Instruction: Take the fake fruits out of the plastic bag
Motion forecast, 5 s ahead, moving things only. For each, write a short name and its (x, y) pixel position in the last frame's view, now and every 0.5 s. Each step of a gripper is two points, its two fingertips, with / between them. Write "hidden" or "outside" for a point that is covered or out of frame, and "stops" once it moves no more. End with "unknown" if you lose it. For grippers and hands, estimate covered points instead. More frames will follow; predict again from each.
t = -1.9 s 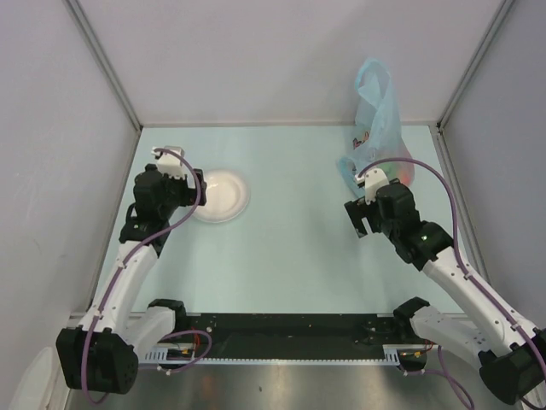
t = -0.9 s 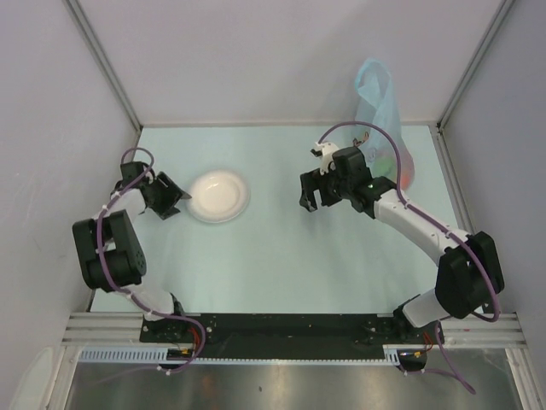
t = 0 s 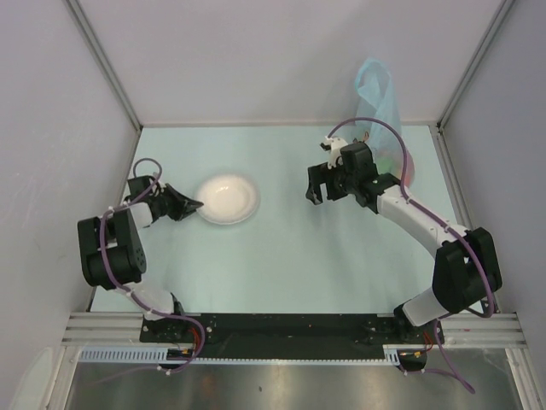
white paper plate: (227, 199) (278, 247) (284, 257) (289, 265) stops
light blue plastic bag: (378, 143) (378, 143) (378, 143) (378, 143) (378, 143) (378, 143) (378, 143) (378, 143) (378, 143) (364, 147) (309, 167)
robot's left gripper: (202, 206)/(202, 206) (251, 242)/(251, 242) (263, 254)/(263, 254) (247, 216)/(268, 217) (224, 184)/(245, 179) (220, 181)/(240, 176) (218, 184)/(238, 179) (219, 185)/(239, 180) (219, 185)/(239, 181) (217, 182)/(238, 179) (206, 141)/(230, 143)
robot's right gripper: (308, 195)/(331, 186) (326, 180)/(350, 172) (338, 166)/(364, 161) (354, 138)/(379, 136) (316, 181)/(333, 172) (334, 184)/(352, 174) (336, 174)/(349, 165) (308, 187)/(318, 179) (346, 180)/(360, 171) (318, 193)/(318, 193) (279, 210)/(279, 210)

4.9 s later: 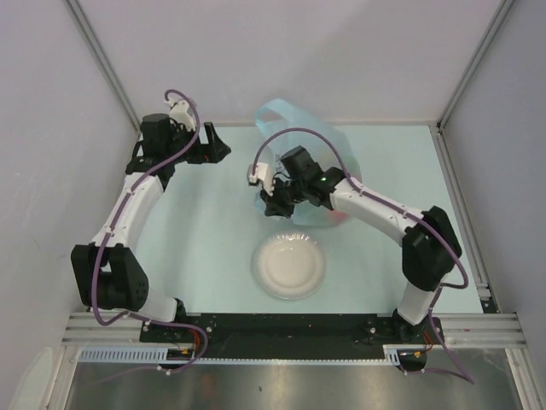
light blue plastic bag: (309, 167) (308, 172) (309, 174) (312, 174) (312, 173) (280, 143) (250, 146) (246, 168) (243, 174) (246, 175) (250, 175)
green toy watermelon: hidden hidden hidden (314, 215) (315, 216) (304, 173) (258, 148) (267, 188) (309, 220) (353, 241) (392, 259)
orange-red toy fruit: hidden hidden hidden hidden hidden hidden (249, 130) (255, 155) hidden (254, 163) (254, 163)
red toy strawberry: (338, 214) (344, 214) (347, 213) (348, 212) (347, 211) hidden hidden (222, 146) stops
robot's left gripper: (207, 149)/(230, 149) (233, 126)/(255, 138) (254, 120)/(272, 135) (256, 139)/(274, 154) (260, 133)/(266, 138) (234, 105)/(234, 105) (196, 99)/(196, 99) (212, 203)/(212, 203) (210, 190)/(210, 190) (208, 192)/(215, 194) (207, 192)/(222, 196)
robot's right gripper: (267, 213)/(267, 213) (308, 222)/(308, 222) (319, 210)/(319, 210) (330, 197)/(330, 197) (333, 192)/(333, 192) (317, 117)/(317, 117) (302, 102)/(302, 102) (290, 190)/(300, 181) (259, 202)/(263, 196) (295, 198)/(309, 184) (372, 245)/(391, 227)

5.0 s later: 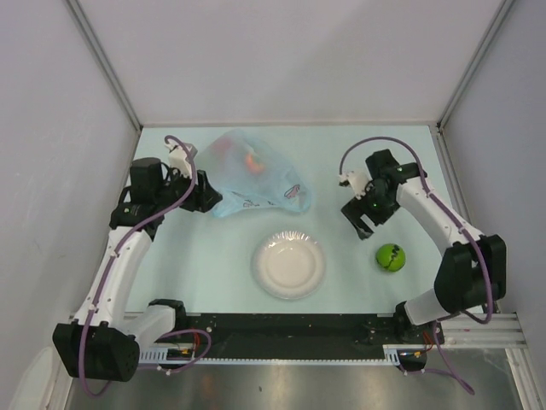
green toy watermelon: (390, 257) (418, 283) hidden (480, 278) (480, 278) hidden hidden hidden hidden hidden (290, 260)
robot's left gripper: (207, 192)/(222, 196) (209, 189)/(224, 194) (210, 188)/(225, 192) (213, 185)/(228, 190) (215, 184)/(229, 189) (215, 184)/(229, 188) (215, 183)/(229, 188) (215, 183)/(229, 188) (213, 186)/(227, 191) (205, 186)/(221, 191) (206, 182)/(221, 187)
robot's right gripper: (361, 237)/(380, 218) (406, 278)/(425, 258) (422, 288)/(441, 271) (430, 280)/(453, 261) (455, 272)/(476, 249) (471, 263)/(488, 239) (472, 254)/(486, 229) (472, 247)/(482, 229) (377, 212)/(382, 190) (295, 254)/(297, 232) (288, 267)/(290, 242)

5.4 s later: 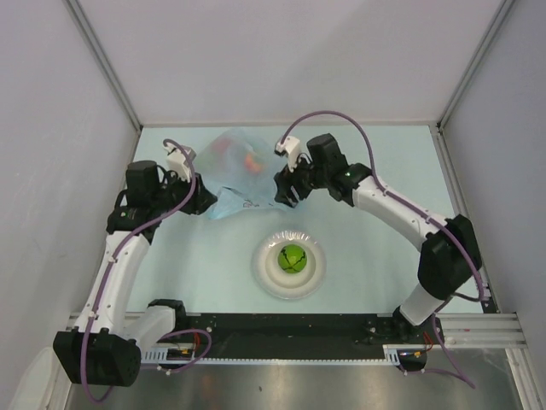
light blue plastic bag: (248, 176) (247, 177) (254, 167) (263, 168) (273, 171) (275, 174) (271, 175) (266, 174) (260, 173) stops
red toy pomegranate: hidden hidden (233, 168) (244, 172) (258, 176) (264, 179) (263, 180) (261, 179) (263, 177) (261, 179) hidden
orange-red toy fruit: (254, 163) (254, 163) (255, 164) (265, 167) (277, 171) (283, 173) hidden hidden (282, 173) hidden (290, 168)
red toy strawberry: (222, 146) (222, 146) (222, 146) (235, 149) (250, 152) (258, 154) hidden (254, 158) (255, 163) hidden hidden
robot's left gripper: (206, 194)/(216, 197) (200, 198)/(211, 203) (209, 186)/(209, 186) (238, 178)/(238, 178) (234, 184)/(234, 184) (225, 185)/(225, 185) (218, 188)/(218, 188) (218, 184)/(218, 184) (216, 201)/(216, 201) (216, 204)/(216, 204) (216, 205)/(216, 205)
robot's right gripper: (275, 200)/(286, 184) (266, 208)/(278, 198) (289, 137)/(289, 137) (344, 128)/(344, 128) (310, 142)/(321, 136) (282, 187)/(283, 186) (265, 174)/(267, 172) (264, 191)/(264, 191) (254, 167)/(268, 158) (255, 186)/(275, 171) (257, 186)/(271, 173)

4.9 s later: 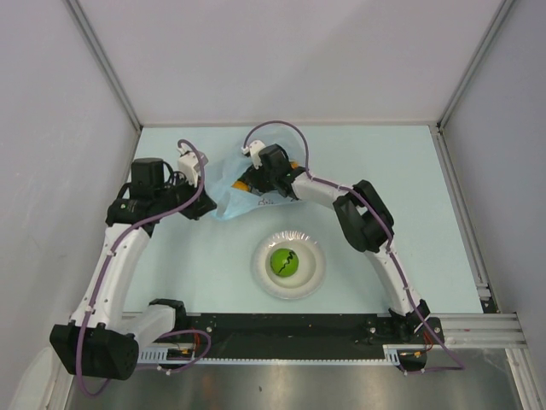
red toy pomegranate: hidden (260, 180) (280, 205) (310, 238) (305, 254) (301, 252) stops
orange-red toy fruit: (290, 168) hidden hidden (299, 175) (299, 175) (299, 175) (299, 175) hidden hidden (283, 171) (281, 172)
robot's left gripper: (216, 205)/(216, 205) (217, 201)/(217, 201) (218, 198)/(218, 198) (218, 200)/(218, 200) (217, 202)/(217, 202) (217, 202)/(217, 202) (217, 202)/(217, 202) (217, 203)/(217, 203) (218, 190)/(218, 190) (220, 195)/(220, 195) (220, 196)/(220, 196)
robot's right gripper: (258, 185)/(273, 172) (257, 191)/(270, 175) (287, 218)/(296, 198) (317, 255)/(322, 234) (312, 265)/(313, 243) (311, 262)/(308, 239) (317, 251)/(312, 222) (291, 199)/(299, 180) (260, 177)/(266, 171) (274, 160)/(294, 145) (274, 169)/(289, 155)

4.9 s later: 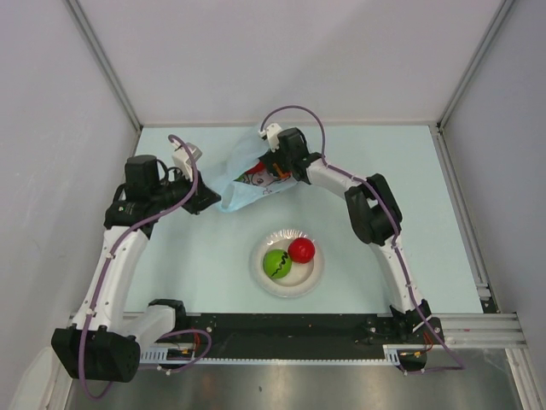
light blue plastic bag: (256, 170) (256, 170) (257, 171) (258, 173) (258, 173) (259, 173) (263, 172) (264, 173) stops
orange-red toy fruit: (281, 171) (280, 176) (272, 174) (276, 178) (279, 177) (279, 180) (288, 186) (310, 263) hidden (303, 272) (302, 274)
green-orange toy mango: (241, 178) (241, 178) (241, 178) (243, 180) (243, 180) (243, 180) (244, 181) (246, 183) (250, 187) stops
robot's left gripper: (220, 196)/(220, 196) (220, 196)/(220, 196) (221, 195)/(221, 195) (220, 201)/(220, 201) (219, 202)/(219, 202) (219, 201)/(219, 201) (220, 201)/(220, 201) (221, 206)/(221, 206) (222, 214)/(222, 214) stops
robot's right gripper: (273, 169)/(291, 153) (273, 169)/(284, 158) (274, 182)/(282, 170) (260, 178)/(270, 166) (265, 177)/(278, 162) (266, 180)/(274, 169) (282, 187)/(289, 173) (306, 272)/(303, 253) (304, 285)/(297, 268) (303, 289)/(291, 263) (298, 258)/(295, 224)

